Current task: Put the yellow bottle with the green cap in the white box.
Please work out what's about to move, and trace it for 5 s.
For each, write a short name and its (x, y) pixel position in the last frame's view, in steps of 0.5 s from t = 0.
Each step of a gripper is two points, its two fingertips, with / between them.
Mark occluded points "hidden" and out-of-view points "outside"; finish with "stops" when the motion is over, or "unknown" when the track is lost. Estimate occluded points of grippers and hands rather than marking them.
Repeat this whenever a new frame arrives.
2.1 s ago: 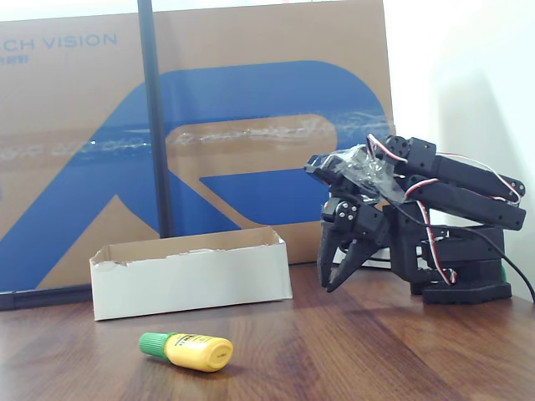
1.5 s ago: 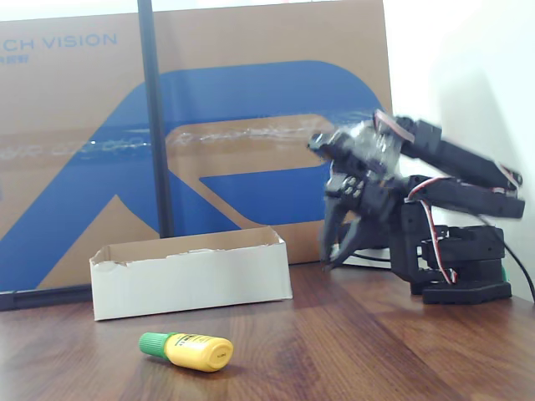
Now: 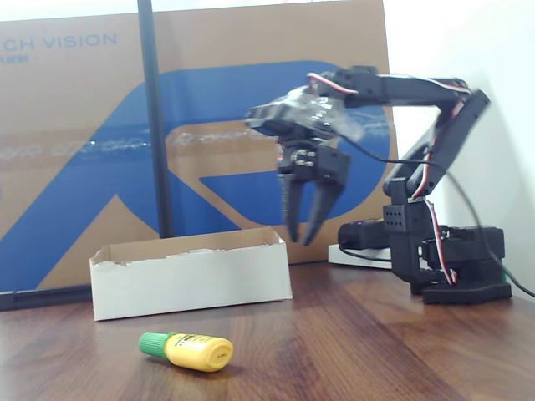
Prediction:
yellow bottle with green cap: (189, 351) (189, 351) (189, 351) (189, 351) (189, 351) (190, 351) (191, 352) (208, 346) (229, 338) (223, 244) (220, 187)
black robot gripper: (294, 241)/(305, 245) (291, 272)/(312, 274) (254, 286)/(283, 287) (217, 299)/(255, 301) (177, 322)/(225, 320) (167, 335)/(221, 330) (157, 348)/(217, 340) (176, 351)/(222, 338) (201, 351)/(228, 333) (196, 255)/(222, 252) (198, 196)/(222, 202)

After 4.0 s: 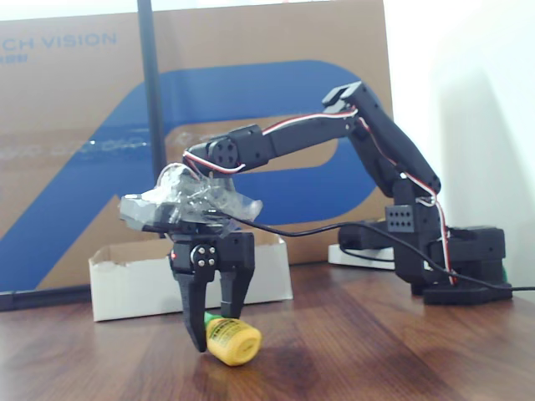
yellow bottle with green cap: (229, 338) (223, 244) (220, 187) (220, 187) (214, 195) (199, 215) (183, 235) (174, 246) hidden hidden hidden
black robot gripper: (201, 351)/(228, 333) (196, 255)/(222, 252) (198, 196)/(222, 202) (210, 192)/(231, 201) (212, 193)/(232, 203) (197, 203)/(221, 212) (183, 212)/(209, 221) (189, 220)/(215, 227) (228, 223)/(245, 228) (266, 227)/(276, 230) (294, 238)/(299, 240)

